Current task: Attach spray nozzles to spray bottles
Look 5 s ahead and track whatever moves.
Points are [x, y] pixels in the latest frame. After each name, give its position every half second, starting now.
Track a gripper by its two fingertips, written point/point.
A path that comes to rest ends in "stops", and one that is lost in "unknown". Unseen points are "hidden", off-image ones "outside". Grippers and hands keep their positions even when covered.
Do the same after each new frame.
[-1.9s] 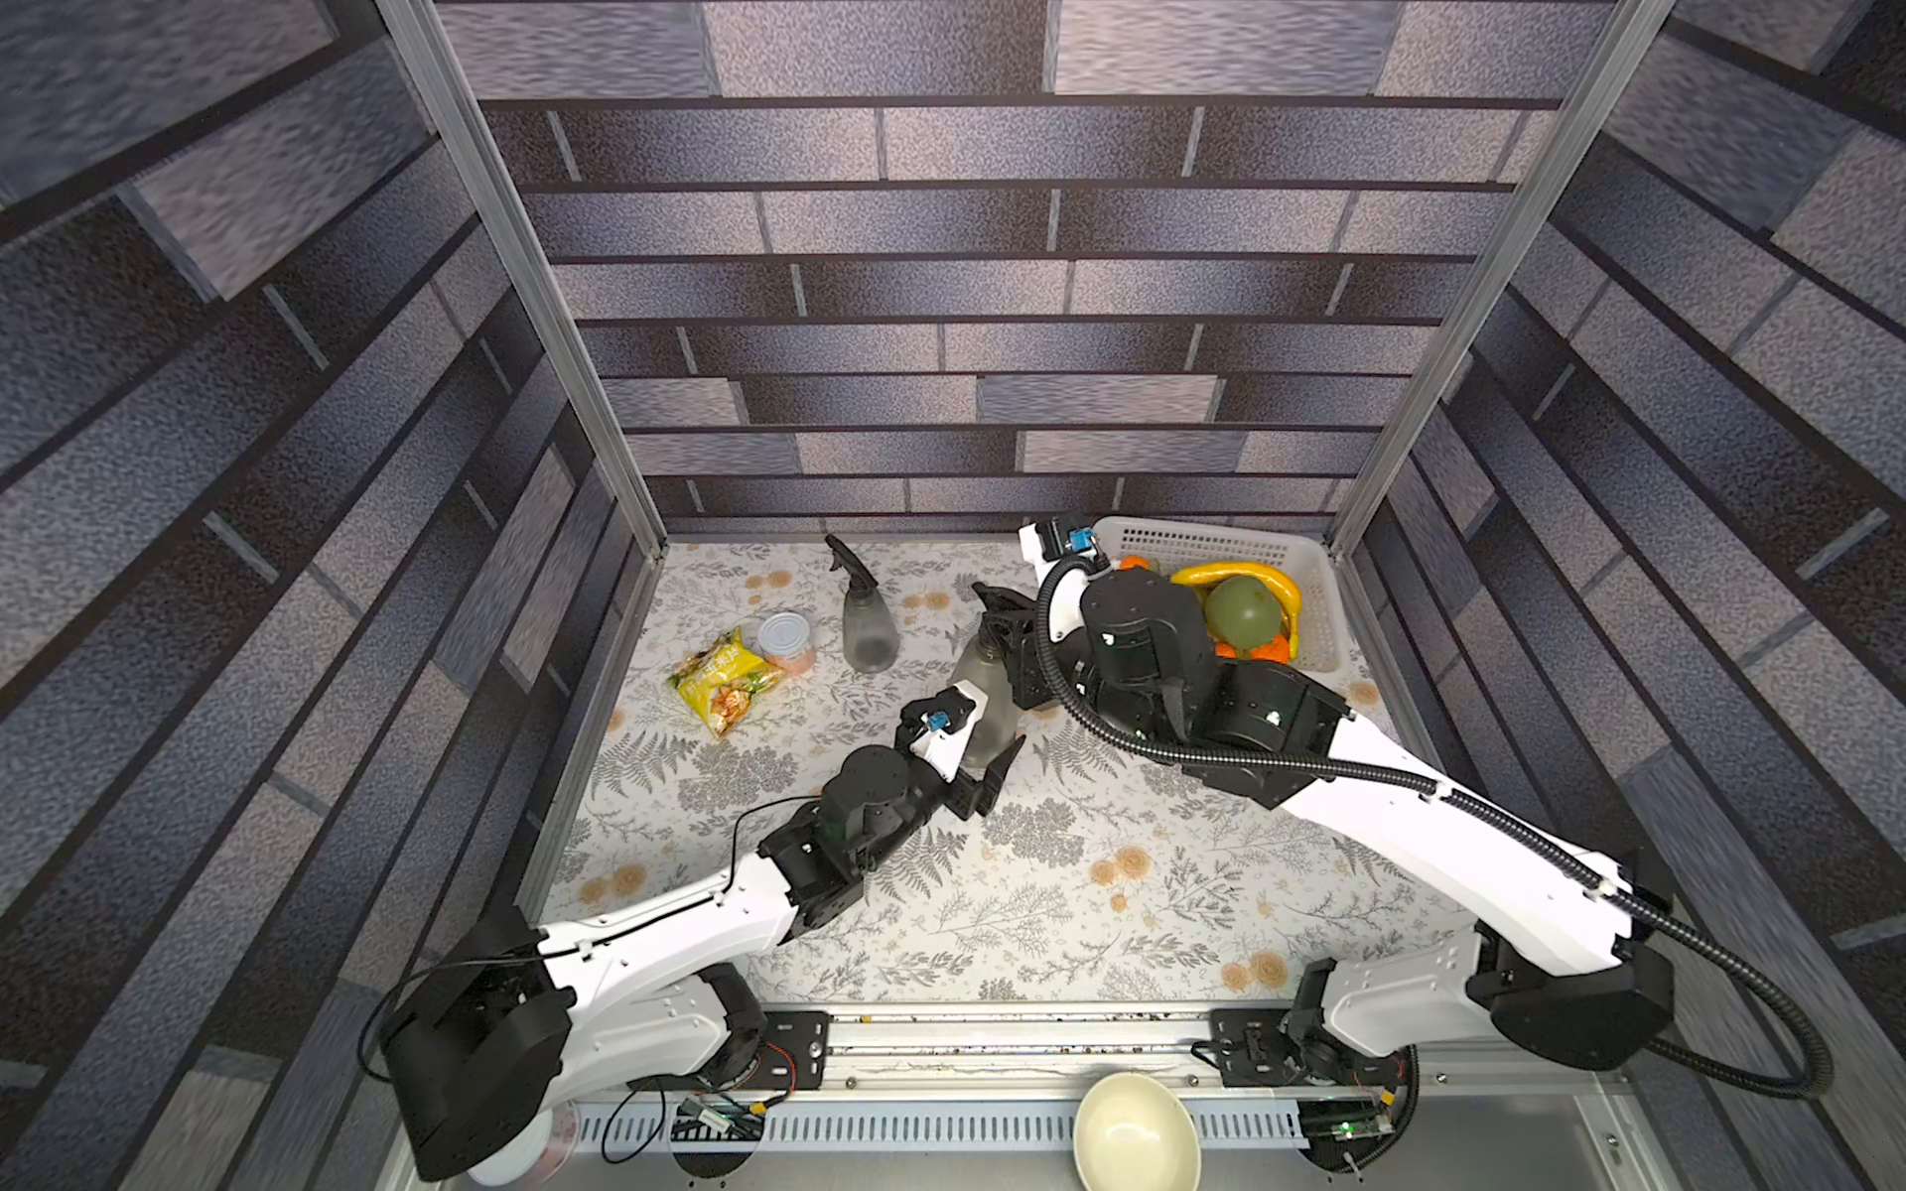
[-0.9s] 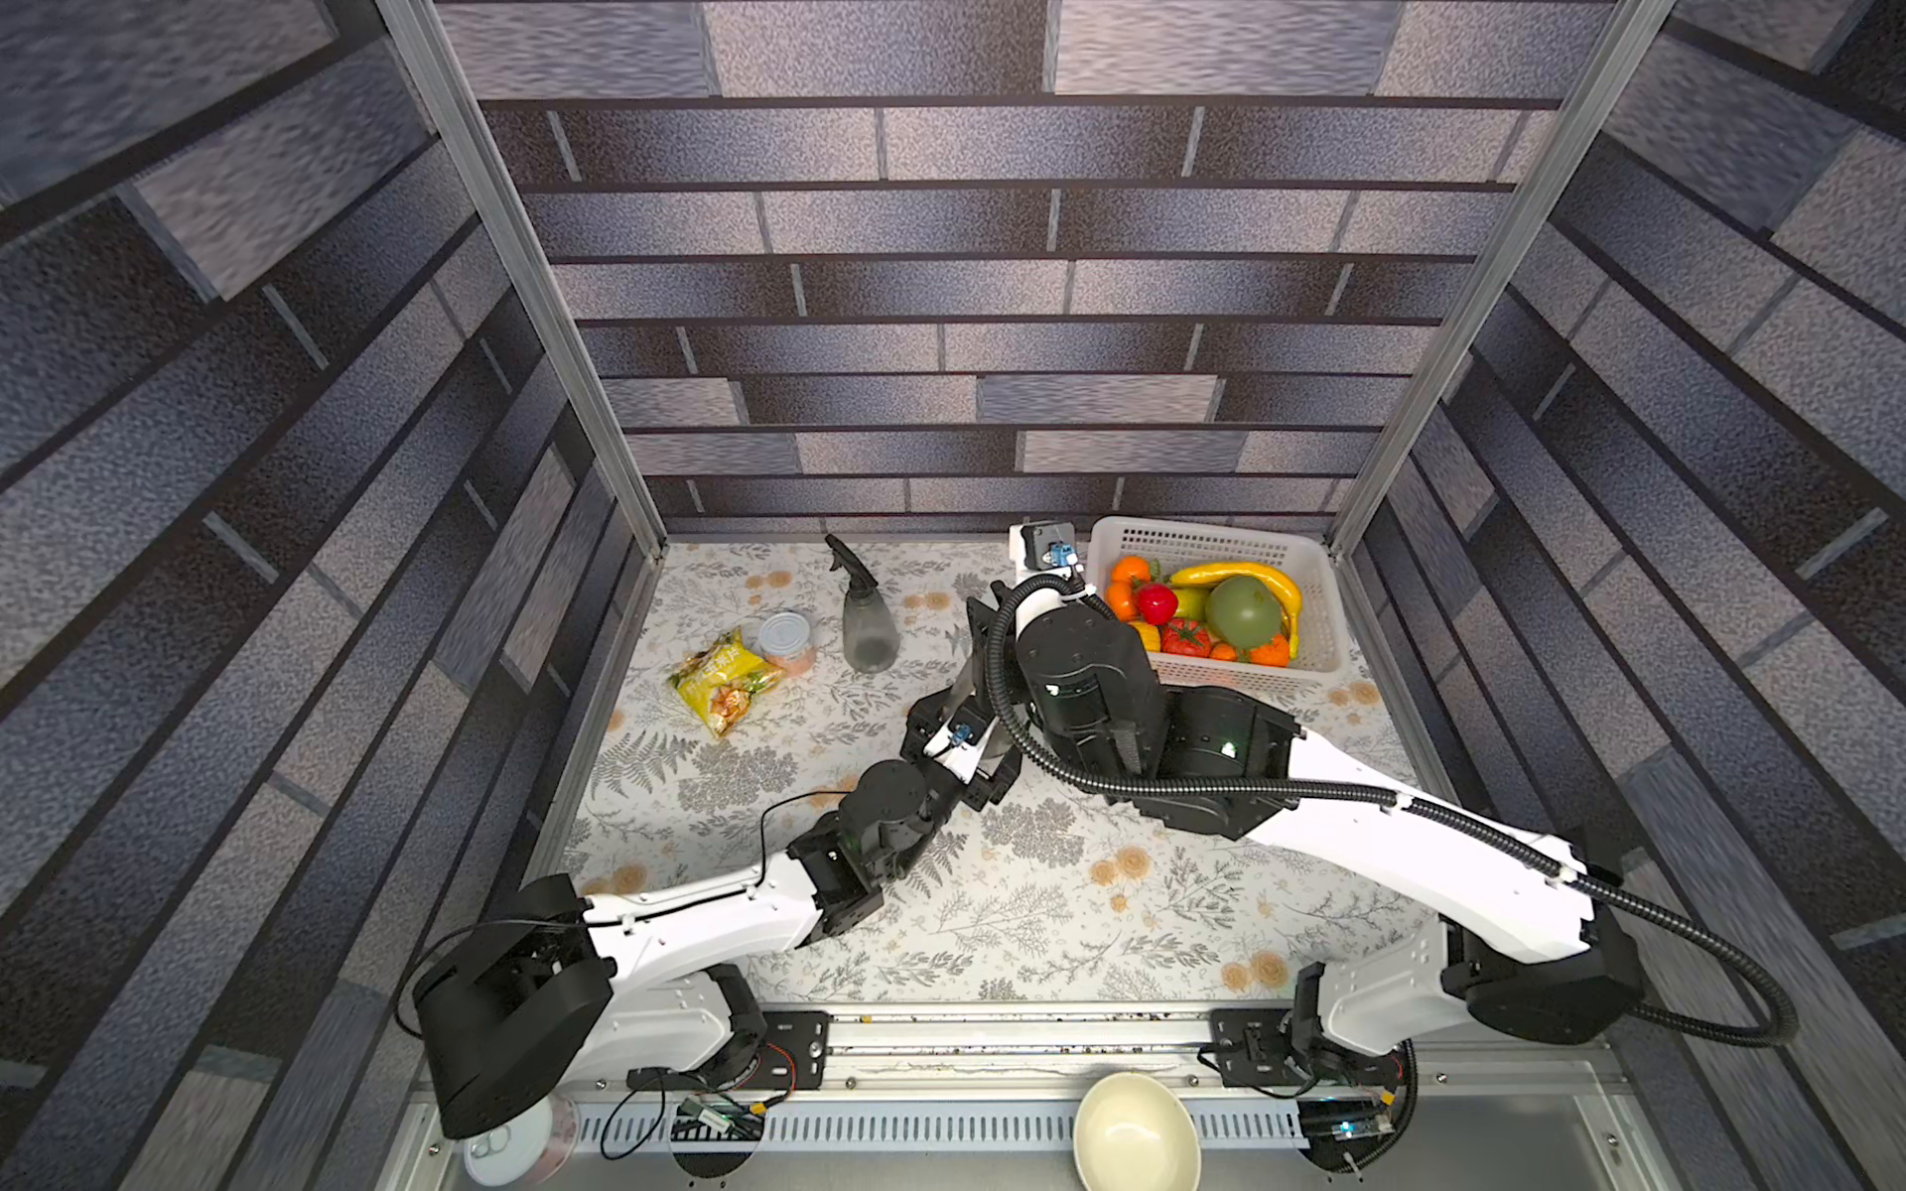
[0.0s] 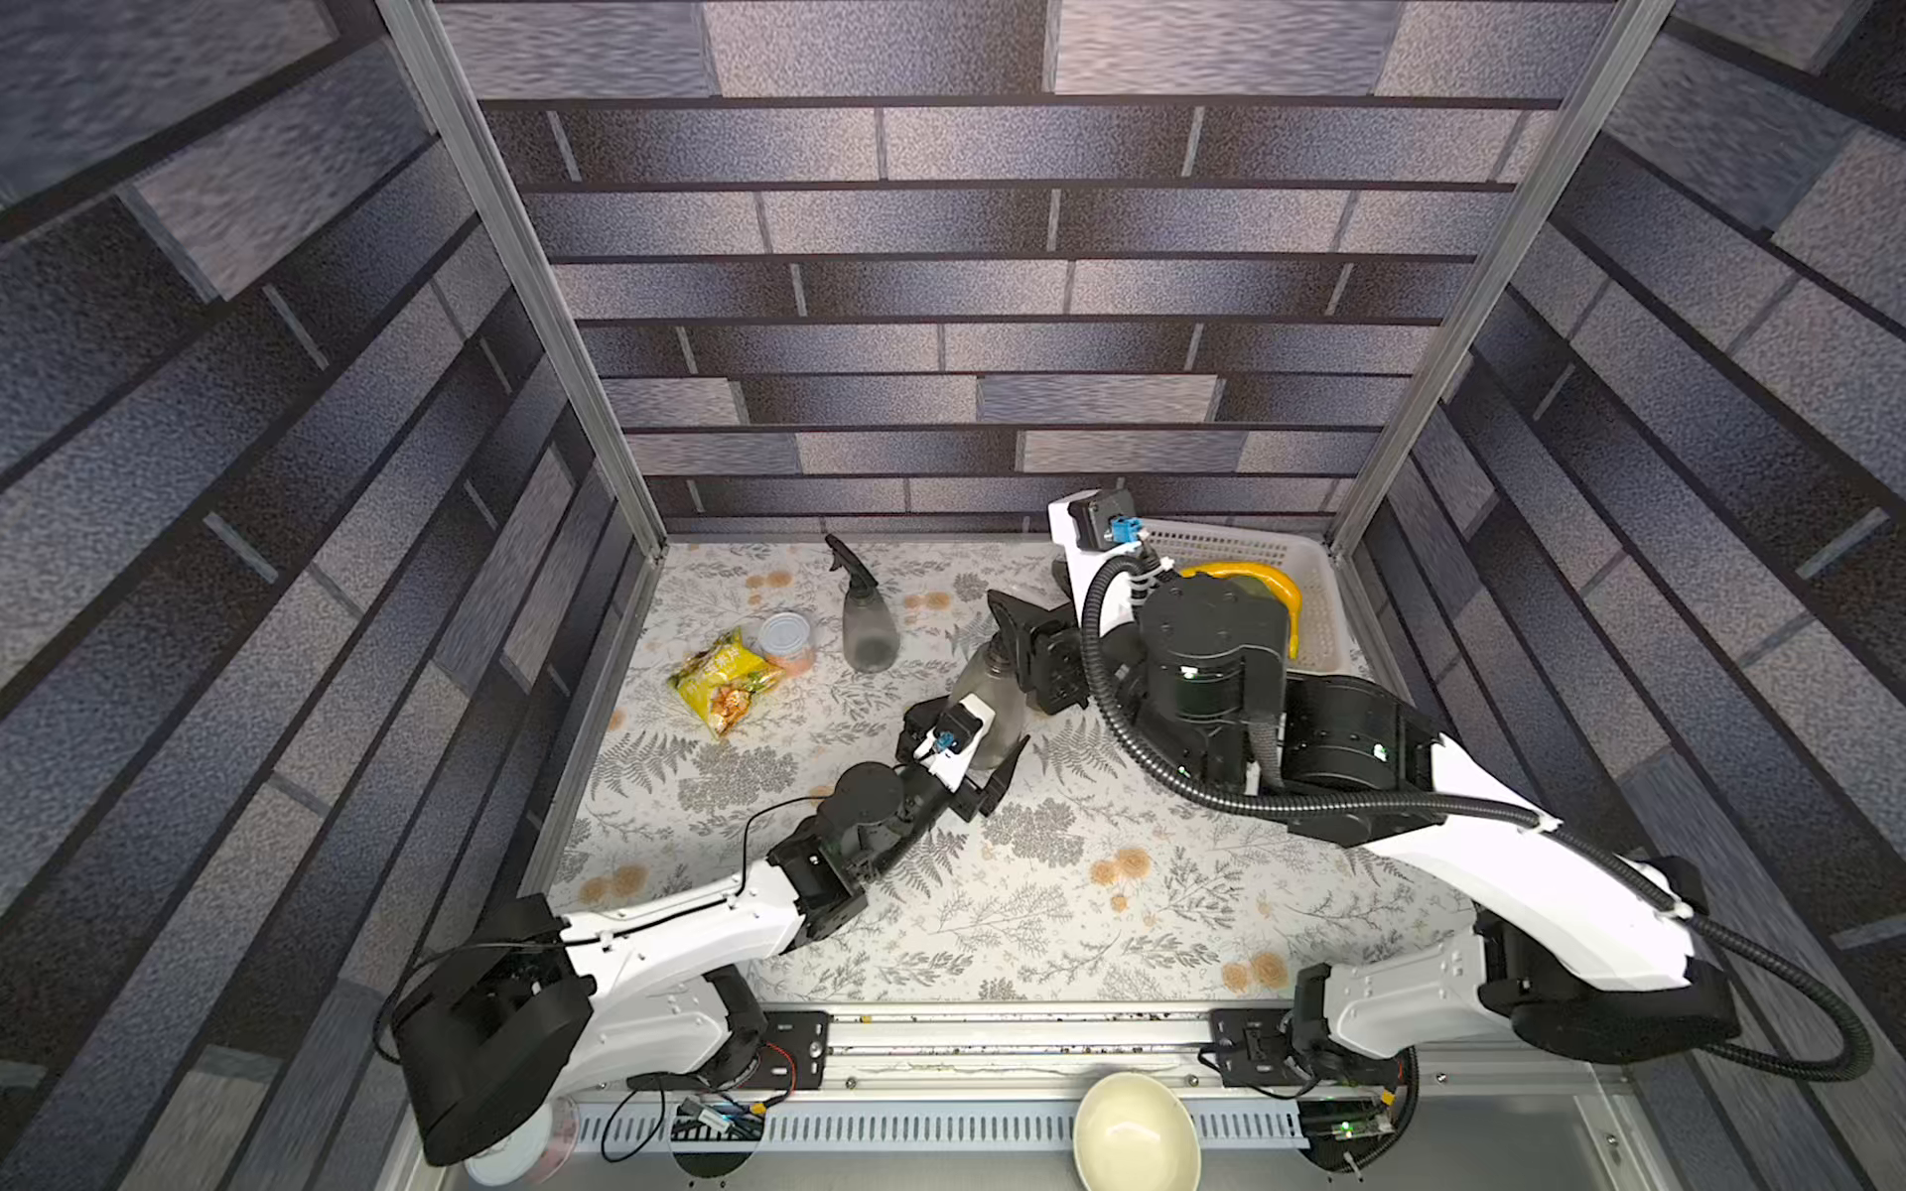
black trigger spray nozzle: [1019, 619] [1003, 618] [991, 616] [991, 614] [1001, 619] [1010, 626] [1013, 623] [1016, 601] hidden [989, 607] [977, 619]
robot's left gripper: [968, 691]/[1024, 737] [956, 691]/[1012, 736] [962, 691]/[1016, 738] [966, 693]/[1020, 741] [976, 701]/[1027, 752] [982, 713]/[1031, 766] [975, 702]/[1028, 751] [961, 673]/[1020, 710] stops
robot's right gripper: [991, 594]/[1051, 568] [1069, 640]/[1125, 601] [963, 658]/[997, 628] [961, 638]/[999, 608] [975, 628]/[993, 614] [981, 636]/[995, 625] [986, 631]/[1002, 621] [1001, 592]/[1021, 591] [998, 582]/[1023, 585] [971, 594]/[1017, 594] [960, 603]/[1022, 598]

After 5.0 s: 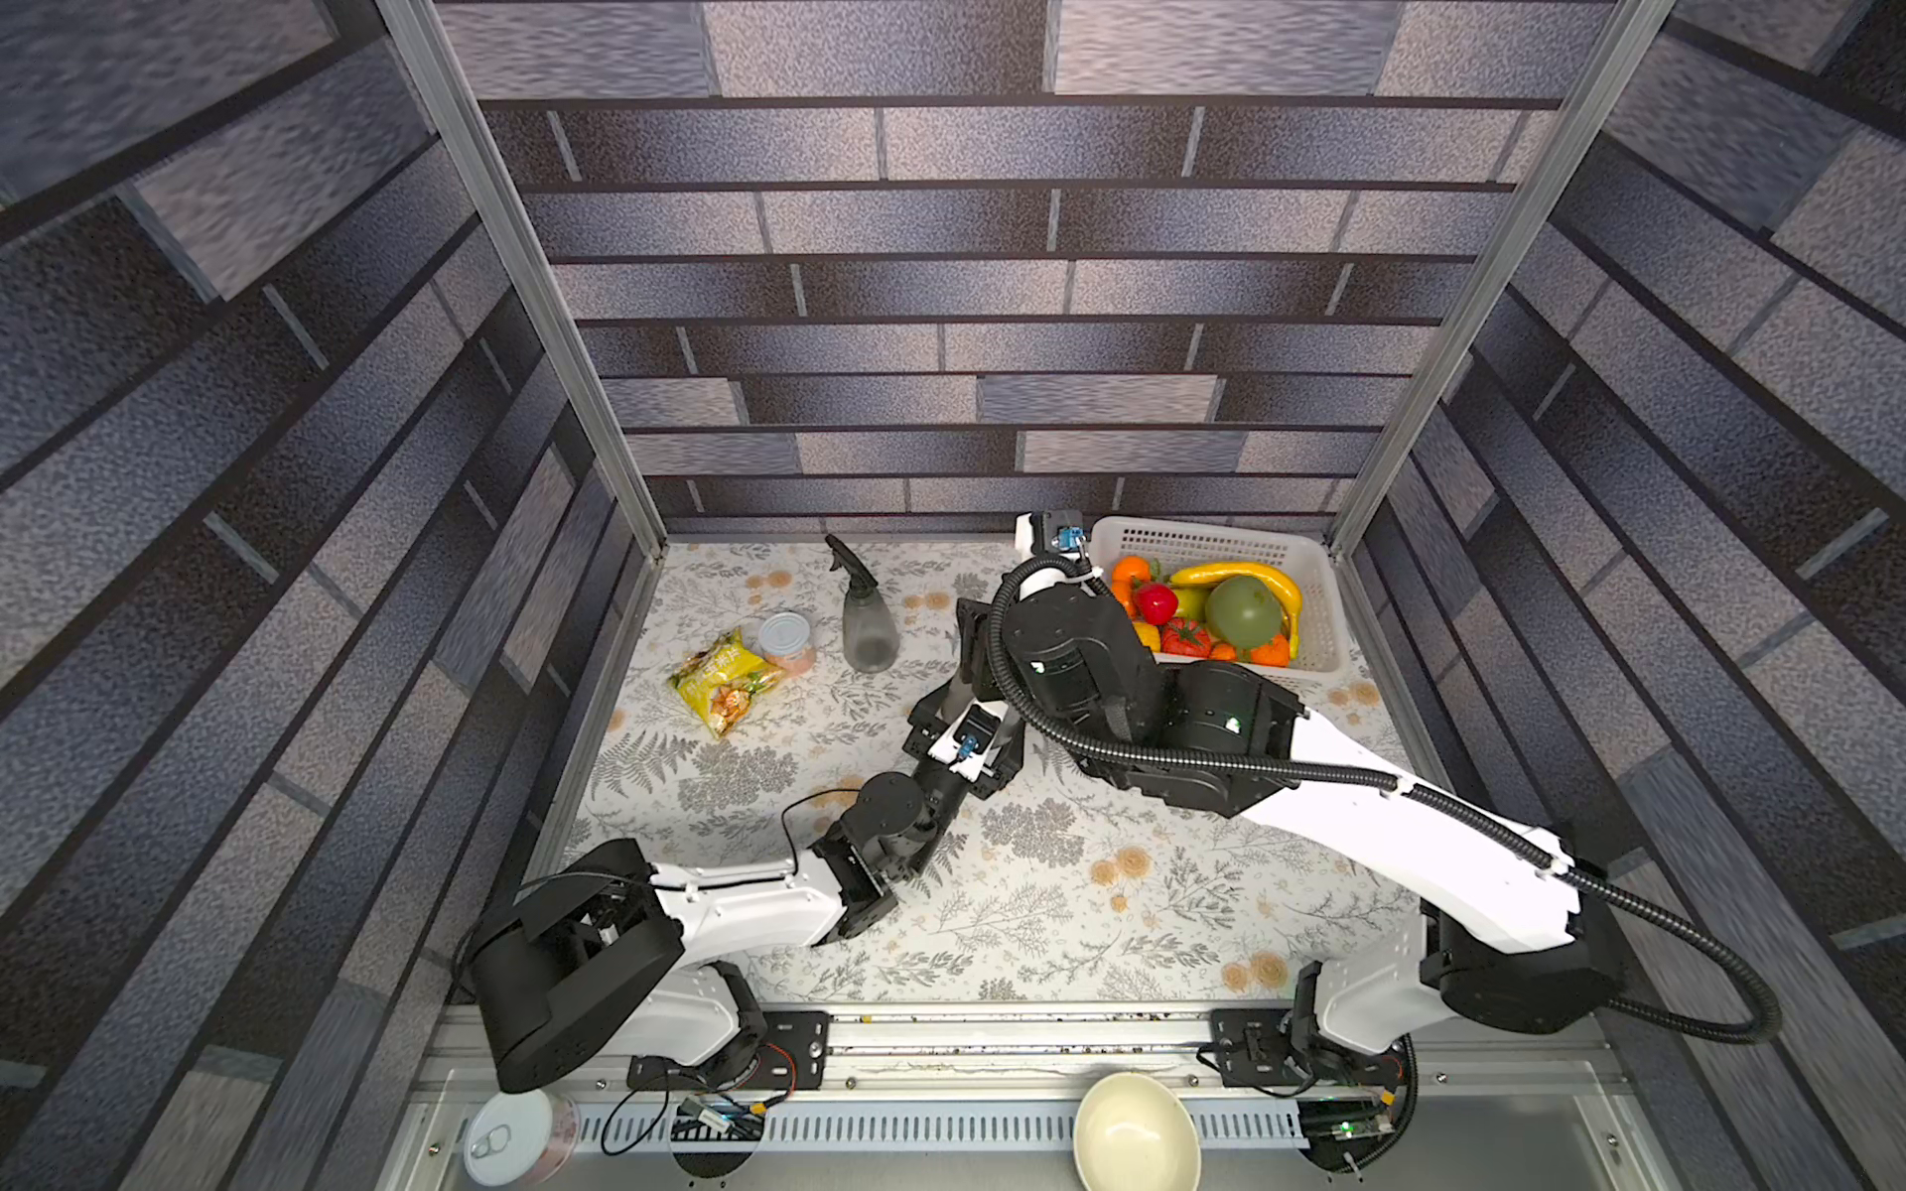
translucent grey spray bottle: [974, 685] [969, 685] [970, 690] [984, 702] [1000, 717] [1016, 727] [1019, 727] [1010, 706] [1005, 704] stops
black trigger spray nozzle: [977, 619] [977, 607] [979, 609] [990, 623] [1003, 639] [1001, 637] [998, 613] [1007, 587] [1001, 587] stops
robot's left gripper: [963, 671]/[1023, 708] [952, 671]/[1012, 707] [956, 674]/[1015, 713] [971, 688]/[1025, 737] [992, 708]/[1039, 764] [1007, 714]/[1053, 774] [1010, 713]/[1056, 773] [1001, 692]/[1053, 744] [1001, 675]/[1056, 723] [985, 660]/[1042, 708] [994, 681]/[1045, 737]
robot's right gripper: [960, 603]/[1022, 598] [954, 612]/[1025, 600] [968, 601]/[1020, 581] [1068, 652]/[1106, 612] [1023, 664]/[1047, 624] [1014, 660]/[1030, 631] [1017, 654]/[1027, 635] [1001, 638]/[1023, 623] [985, 624]/[1030, 610] [982, 673]/[1045, 633] [1053, 680]/[1083, 636]

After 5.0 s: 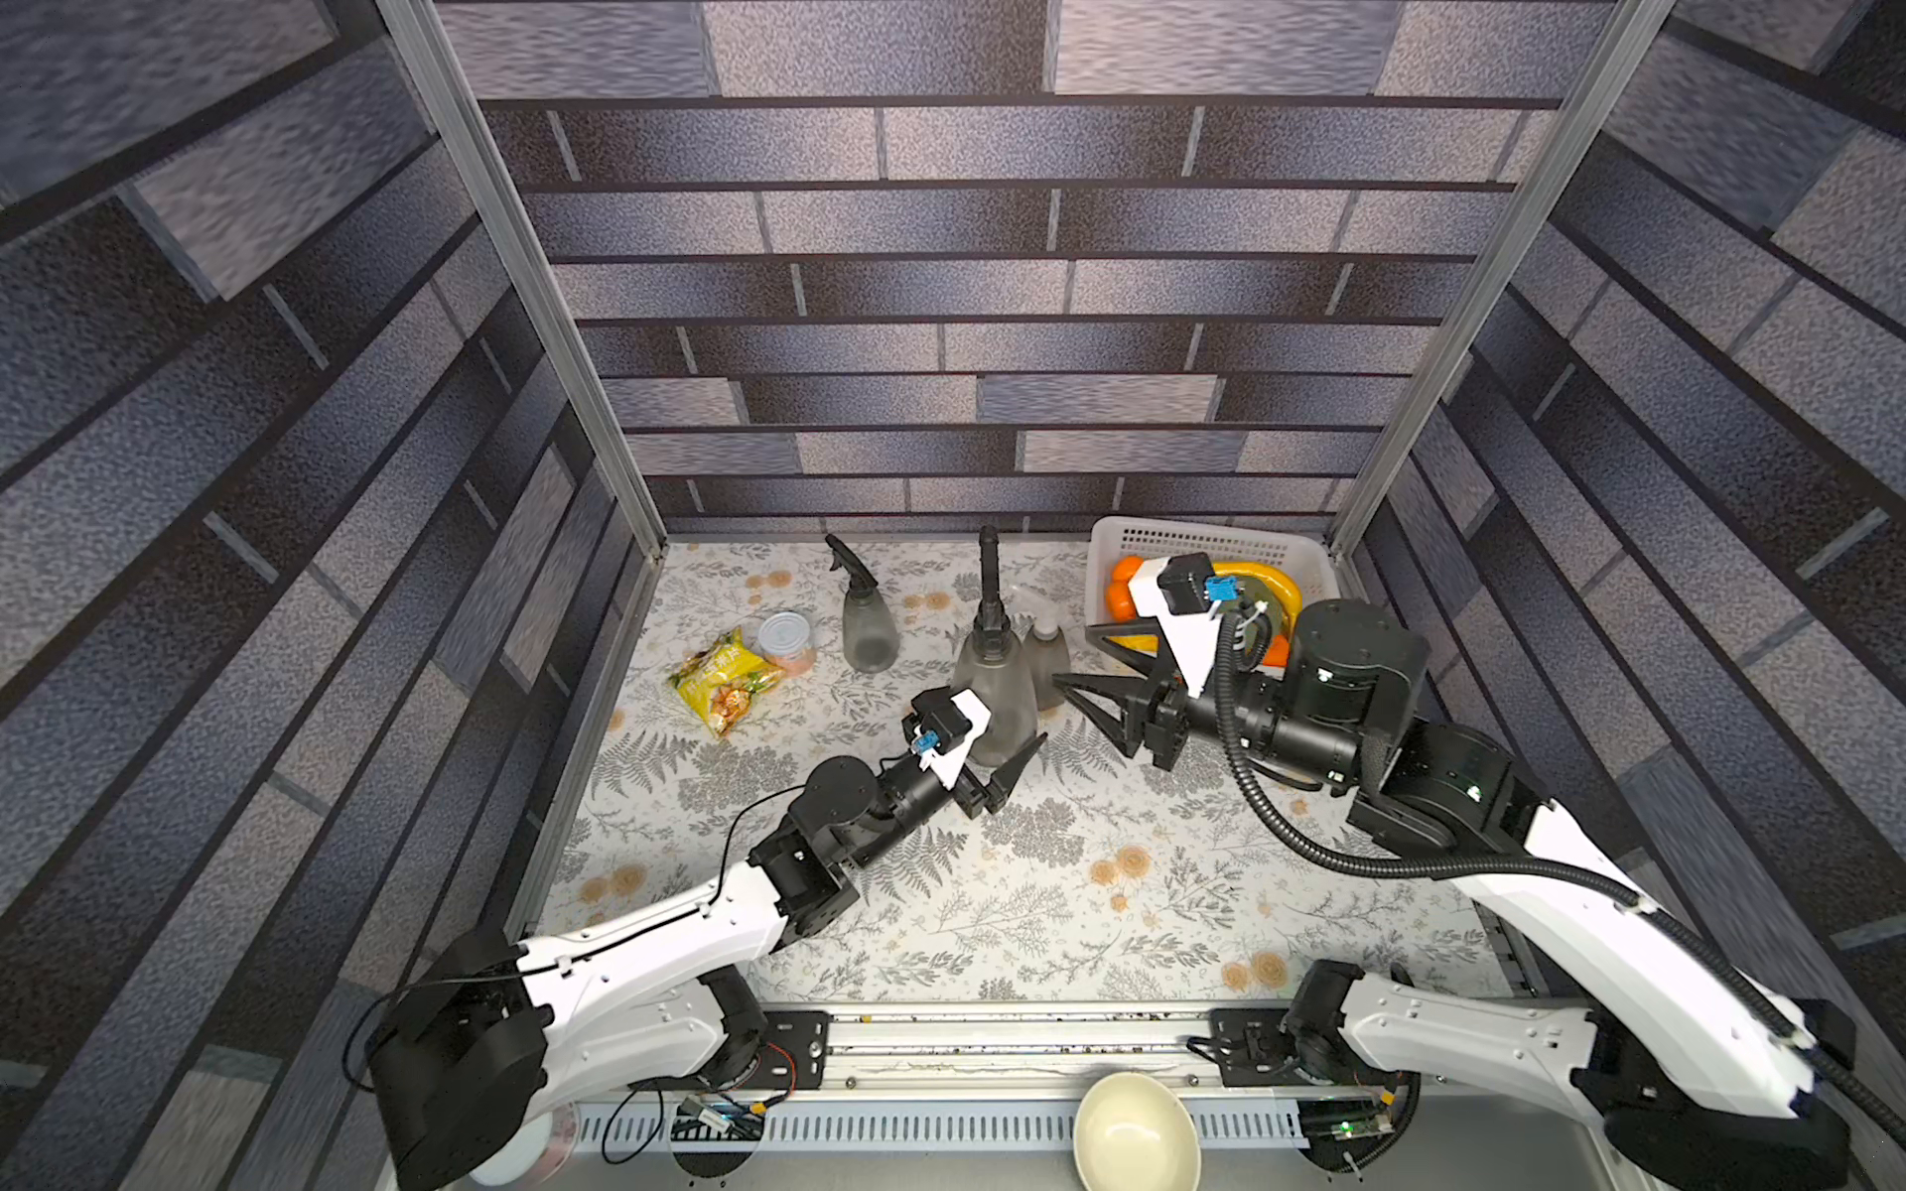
black trigger spray nozzle: [989, 587] [1016, 601] [1024, 612] [1017, 597] [1016, 593] [1037, 607] [1036, 619] [1021, 630] stops
robot's left gripper: [994, 681]/[1045, 737] [1011, 704]/[1057, 766] [1009, 706]/[1055, 765] [1005, 690]/[1053, 747] [1008, 693]/[1052, 753] [1032, 722]/[1068, 790] stops
robot's right gripper: [1053, 680]/[1083, 636] [1013, 657]/[1032, 625] [991, 649]/[1006, 629] [995, 681]/[1030, 643] [1081, 678]/[1138, 618] [1033, 643]/[1059, 567] [1040, 701]/[1048, 637] [1006, 741]/[1016, 681] [1035, 745]/[1050, 700] [1024, 671]/[1044, 634] [1006, 655]/[1019, 629]

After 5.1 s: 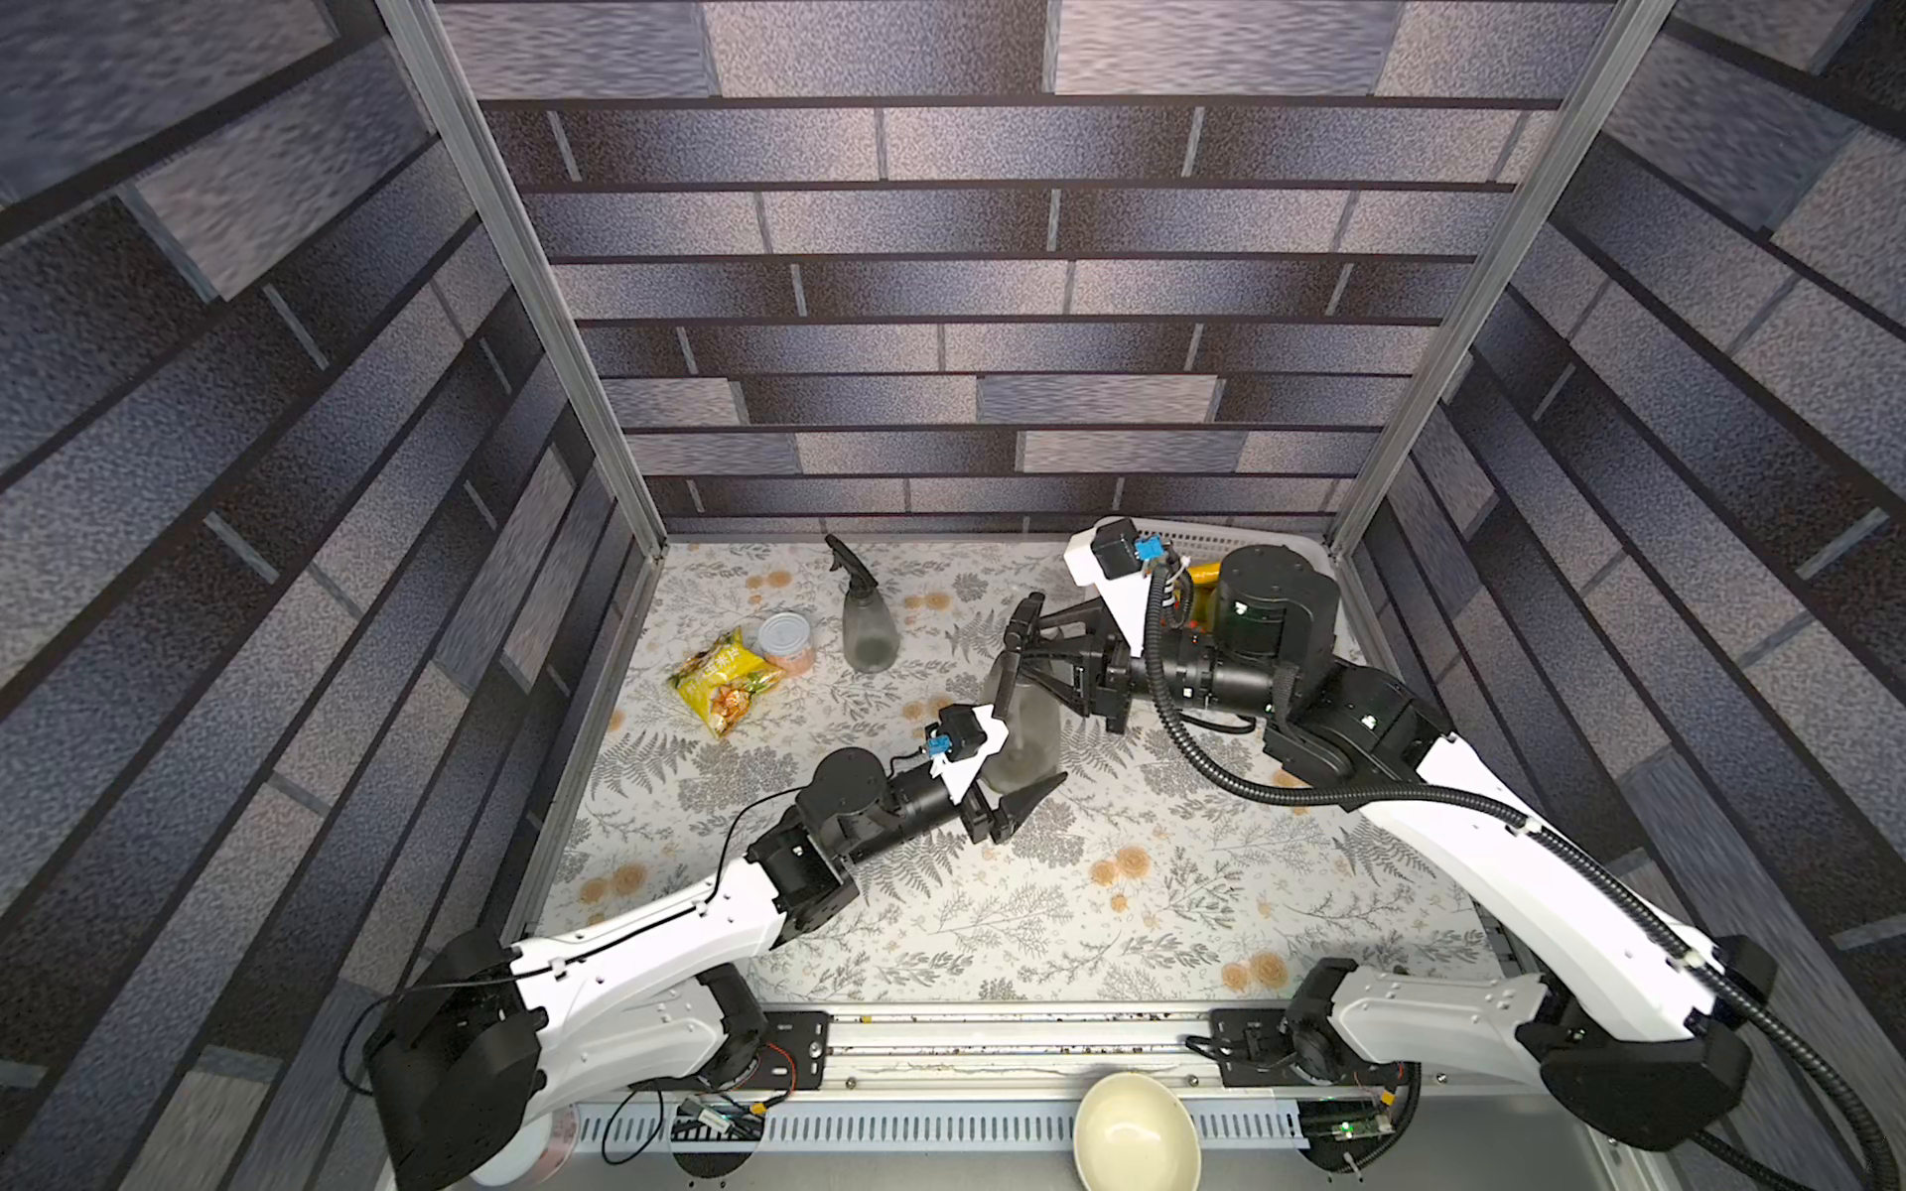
translucent grey spray bottle: [1021, 727] [1010, 718] [989, 694] [1002, 706] [1013, 719] [1019, 729] [1009, 719] [992, 700] [986, 694] [974, 698] [956, 696]
black trigger spray nozzle: [1019, 637] [1007, 625] [965, 601] [974, 615] [983, 621] [989, 624] [980, 612] [965, 595] [958, 593] [940, 606] [921, 617]
robot's left gripper: [1025, 710]/[1065, 775] [1018, 702]/[1060, 762] [993, 680]/[1044, 730] [1004, 692]/[1049, 753] [1019, 713]/[1057, 778] [1024, 721]/[1061, 787] [1014, 711]/[1054, 772] [982, 683]/[1034, 733] [980, 683]/[1033, 731] [970, 676]/[1038, 742] [897, 721]/[972, 776]
robot's right gripper: [1006, 652]/[1017, 630] [994, 641]/[1012, 623] [973, 610]/[1003, 601] [1017, 678]/[1066, 630] [1020, 682]/[1040, 648] [997, 662]/[1008, 642] [991, 649]/[1006, 631] [968, 618]/[995, 607] [959, 615]/[995, 601] [951, 629]/[976, 615] [928, 591]/[954, 578]

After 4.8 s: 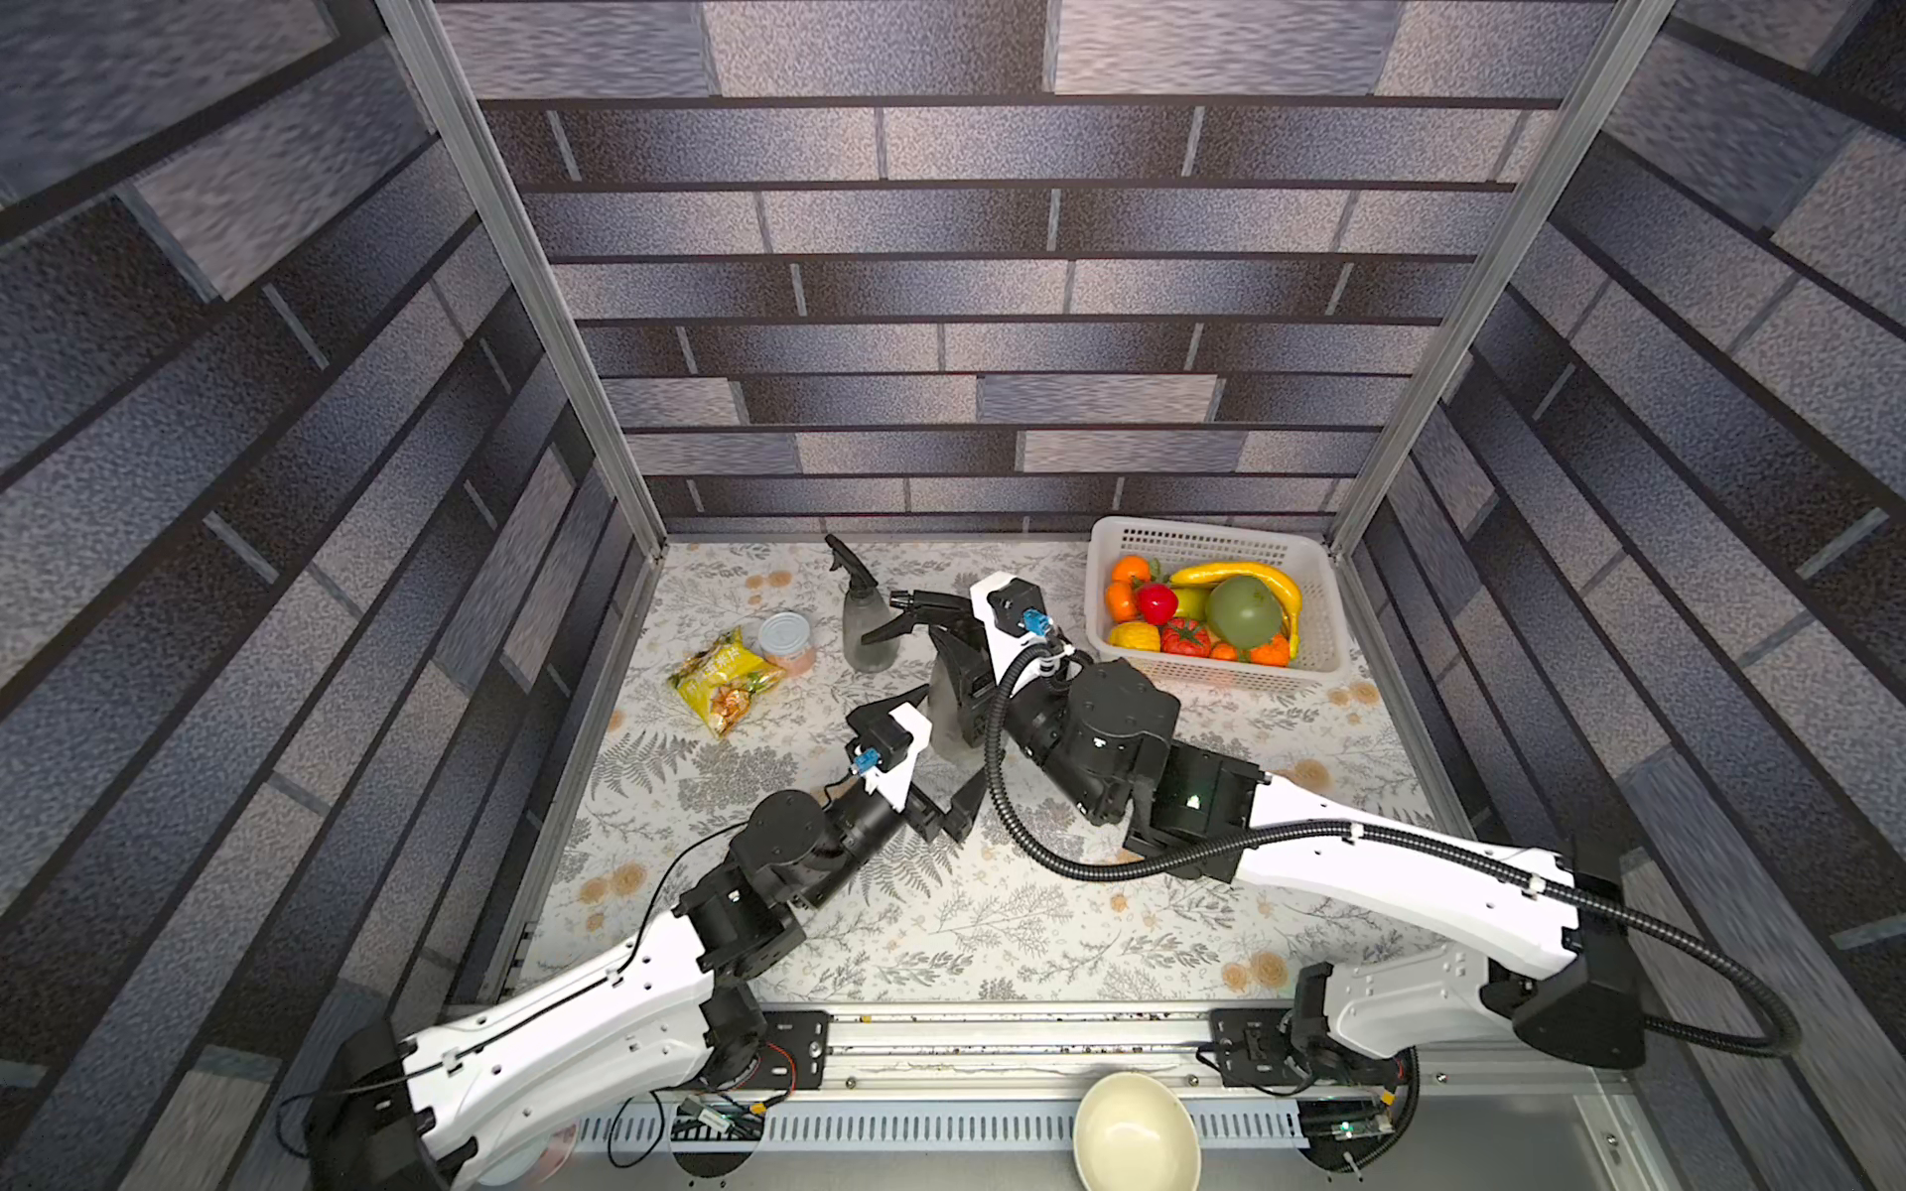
robot's left gripper: [932, 693]/[1004, 757] [775, 729]/[863, 737] [742, 734]/[831, 724] [755, 730]/[843, 726] [755, 722]/[843, 719] [733, 722]/[828, 713] [637, 749]/[718, 716] [691, 740]/[763, 720] [711, 694]/[780, 681] [716, 700]/[785, 688] unknown
robot's right gripper: [937, 621]/[962, 607] [935, 603]/[958, 594] [913, 651]/[933, 643] [907, 658]/[952, 643] [933, 680]/[1002, 655] [1012, 718]/[1086, 681] [1163, 683]/[1245, 674] [1194, 683]/[1272, 680] [1208, 713]/[1280, 716] [1218, 687]/[1290, 694] unknown

